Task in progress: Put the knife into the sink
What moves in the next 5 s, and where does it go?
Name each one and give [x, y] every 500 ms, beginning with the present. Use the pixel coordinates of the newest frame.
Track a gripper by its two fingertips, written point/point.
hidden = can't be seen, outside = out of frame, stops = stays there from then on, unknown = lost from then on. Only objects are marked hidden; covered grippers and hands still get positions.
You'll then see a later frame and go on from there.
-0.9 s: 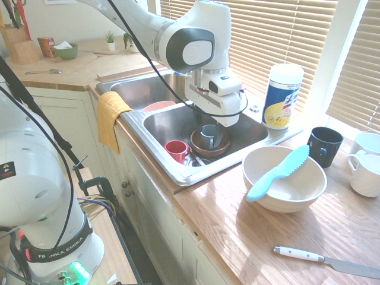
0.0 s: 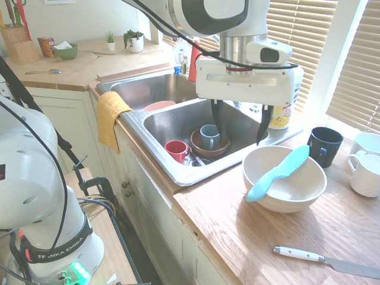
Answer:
light blue plastic knife: [279, 172] [278, 172] [278, 172] [278, 172] [278, 171] [278, 160] [277, 118] [225, 105] [217, 135] [214, 146] [212, 157]
gripper: [258, 140]/[226, 134] [289, 175]/[254, 167] [289, 180]/[255, 168] [284, 187]/[260, 177] [280, 182]/[266, 176] [278, 174]/[272, 172] [272, 128]/[266, 126] [219, 117]/[215, 116] [214, 140]/[211, 139] [212, 151]/[209, 150] [208, 162]/[206, 161]

